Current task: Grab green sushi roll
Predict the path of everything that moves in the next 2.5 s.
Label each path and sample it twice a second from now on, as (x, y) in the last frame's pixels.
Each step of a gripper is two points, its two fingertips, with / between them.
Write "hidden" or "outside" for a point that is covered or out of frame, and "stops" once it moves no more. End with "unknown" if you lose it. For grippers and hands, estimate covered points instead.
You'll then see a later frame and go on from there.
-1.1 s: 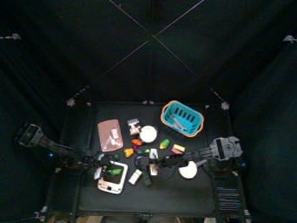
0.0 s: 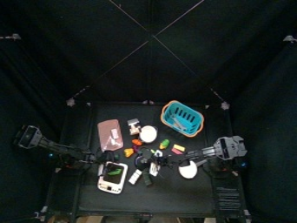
robot's right gripper: (144, 170)/(147, 160) (143, 179)/(148, 171) (143, 179)/(150, 172) (141, 179)/(149, 172) (144, 179)/(151, 173) (146, 178)/(152, 173)

